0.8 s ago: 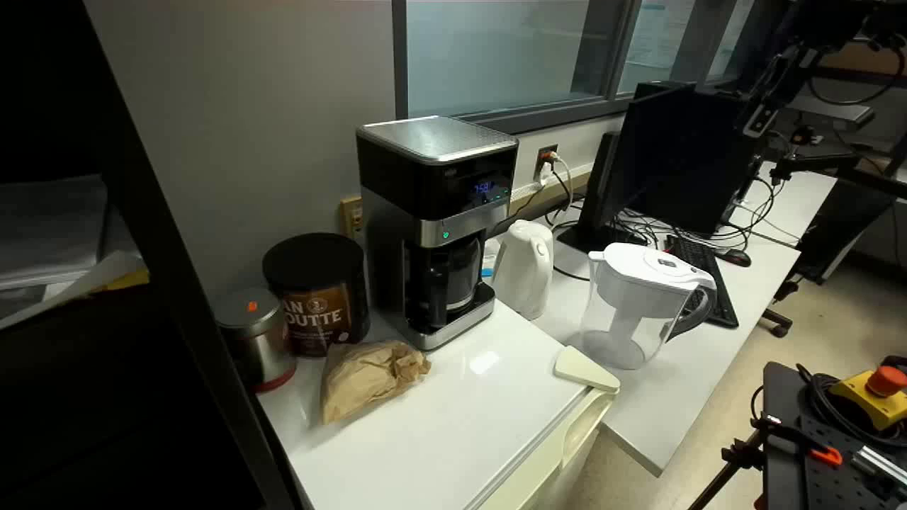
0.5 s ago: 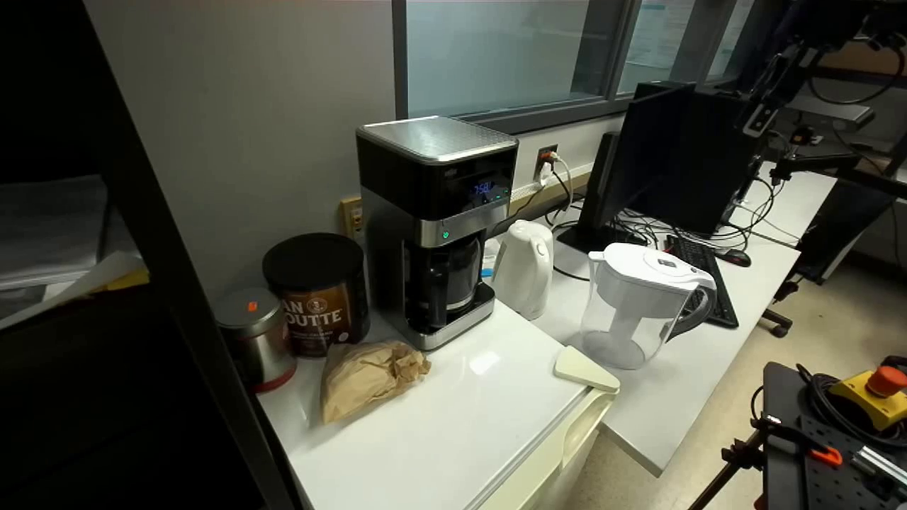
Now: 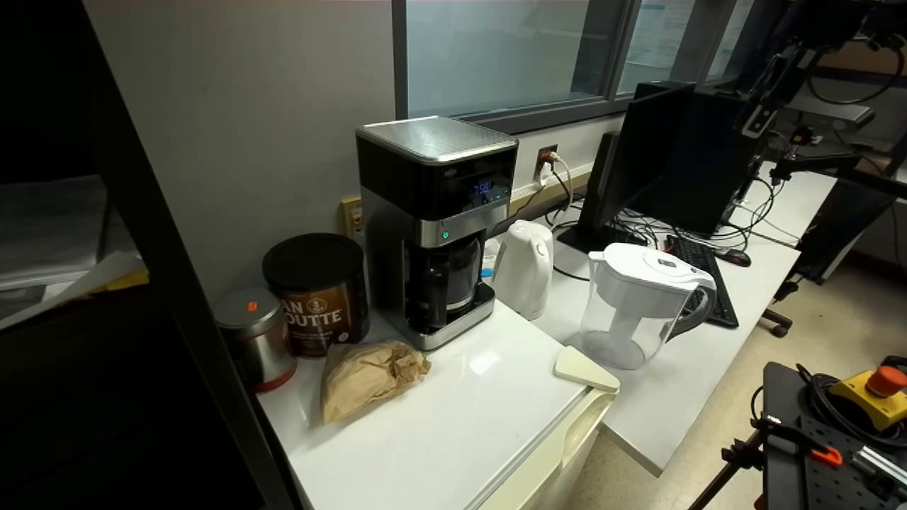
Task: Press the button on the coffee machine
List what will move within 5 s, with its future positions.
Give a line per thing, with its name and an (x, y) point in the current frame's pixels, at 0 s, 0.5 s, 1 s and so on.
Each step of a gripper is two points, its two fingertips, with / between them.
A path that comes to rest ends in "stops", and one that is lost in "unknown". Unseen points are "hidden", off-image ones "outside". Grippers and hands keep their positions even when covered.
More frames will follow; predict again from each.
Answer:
black robot gripper: (750, 136)/(735, 125) (715, 151)/(703, 134) (680, 169)/(670, 149) (647, 194)/(640, 177) (617, 203)/(613, 197) (589, 213)/(586, 207) (567, 209)/(565, 203) (549, 198)/(547, 194) (530, 204)/(529, 200) (513, 208)/(512, 203) (504, 208)/(503, 204)

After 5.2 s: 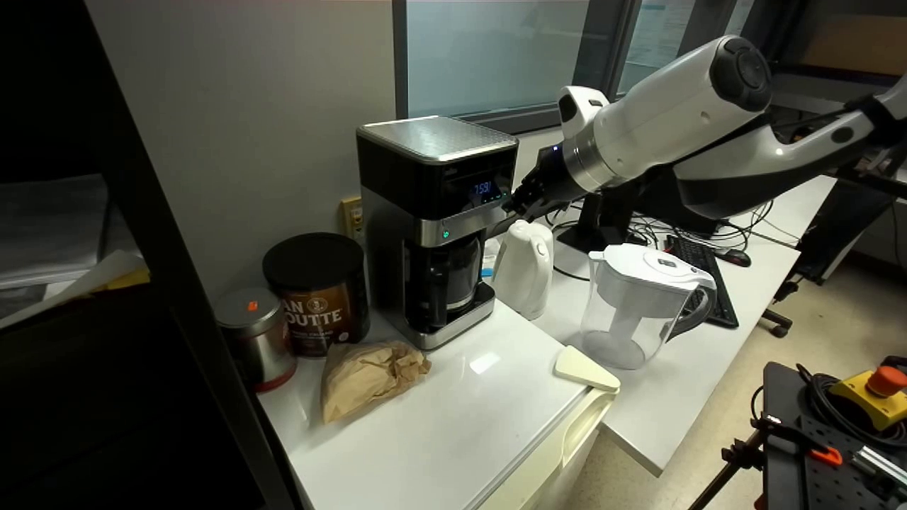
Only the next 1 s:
black robot gripper: (503, 208)/(502, 204) (504, 208)/(503, 203) (519, 197)/(517, 193)

